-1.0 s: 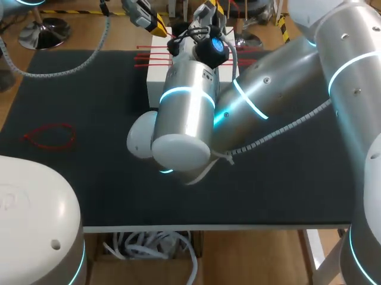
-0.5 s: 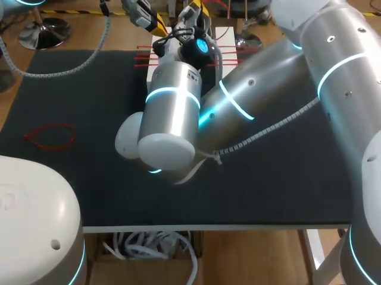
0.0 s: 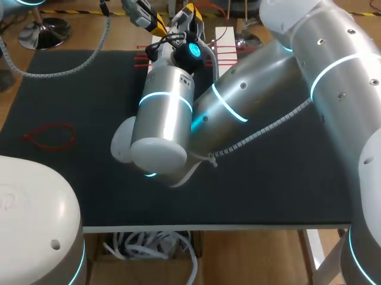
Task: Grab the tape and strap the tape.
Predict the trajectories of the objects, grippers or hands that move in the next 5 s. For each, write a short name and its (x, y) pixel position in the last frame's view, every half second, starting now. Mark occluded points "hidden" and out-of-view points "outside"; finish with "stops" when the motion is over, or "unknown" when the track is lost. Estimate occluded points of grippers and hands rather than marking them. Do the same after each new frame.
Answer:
red zip tie: (199, 24) (198, 25) (197, 25) (196, 26) (194, 28) (193, 29) (192, 31) (193, 32) stops
robot's right gripper: (192, 9) (187, 10) (184, 11) (183, 13) (179, 15) (176, 19) (174, 20) (174, 21) (177, 23) (197, 12) outside

